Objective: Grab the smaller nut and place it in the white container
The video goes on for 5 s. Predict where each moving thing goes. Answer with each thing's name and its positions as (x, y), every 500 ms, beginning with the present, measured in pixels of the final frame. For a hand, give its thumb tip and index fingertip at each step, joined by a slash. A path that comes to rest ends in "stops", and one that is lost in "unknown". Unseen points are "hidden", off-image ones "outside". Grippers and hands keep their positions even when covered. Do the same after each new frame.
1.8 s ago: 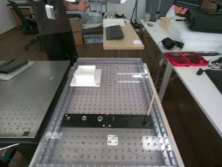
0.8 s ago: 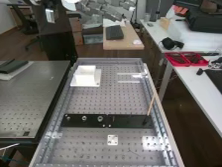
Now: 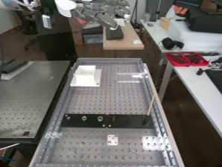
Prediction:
five-fingered robot hand: (108, 7)/(128, 6) (103, 22)/(123, 19) (95, 37)/(115, 37) (85, 55)/(104, 52) (75, 71)/(91, 69) (67, 87)/(78, 87) (66, 95)/(76, 95) (66, 103)/(74, 103) (65, 111)/(72, 110) (66, 116)/(72, 114) (66, 118)/(71, 116)
human hand (black glove) on the left: outside outside outside outside outside (40, 17)/(46, 16) (41, 22)/(47, 21) (42, 28)/(47, 27) (43, 32)/(47, 31) (43, 34)/(47, 33) (43, 35)/(47, 34)
human hand (bare) on the right: (84, 20)/(86, 24) outside outside (71, 32)/(72, 39) (66, 34)/(67, 41) (59, 39)/(60, 45) (57, 39)/(58, 46) (55, 40)/(57, 46) stops

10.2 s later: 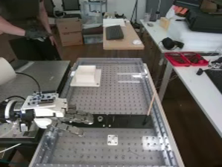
five-fingered robot hand: (67, 120)/(70, 118) (67, 120)/(71, 118) (67, 119)/(71, 118) (68, 114)/(71, 112) (70, 99)/(73, 98) (75, 81)/(78, 79) (80, 66)/(84, 65) (82, 63)/(86, 62) (84, 65)/(89, 64) (84, 64)/(94, 63) (87, 59)/(102, 57)
human hand (black glove) on the left: (44, 37)/(48, 36) (44, 37)/(48, 36) (45, 36)/(48, 35) (44, 32)/(48, 31) (46, 24)/(50, 22) (52, 16)/(57, 14) (58, 13)/(63, 12) (62, 16)/(67, 14) (65, 16)/(71, 15) (62, 12)/(68, 10) (60, 9)/(67, 7)
human hand (bare) on the right: (55, 41)/(57, 47) (55, 41)/(57, 47) (55, 41)/(57, 47) (55, 40)/(57, 47) (56, 41)/(57, 47) (56, 41)/(58, 48) outside outside outside outside (66, 37)/(65, 44)

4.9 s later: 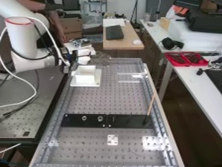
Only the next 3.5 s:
five-fingered robot hand: (84, 64)/(99, 62) (96, 38)/(113, 35) (106, 17)/(122, 28) (108, 16)/(128, 28) (106, 19)/(126, 29) (104, 23)/(125, 30) (100, 26)/(121, 29) (99, 26)/(121, 29)

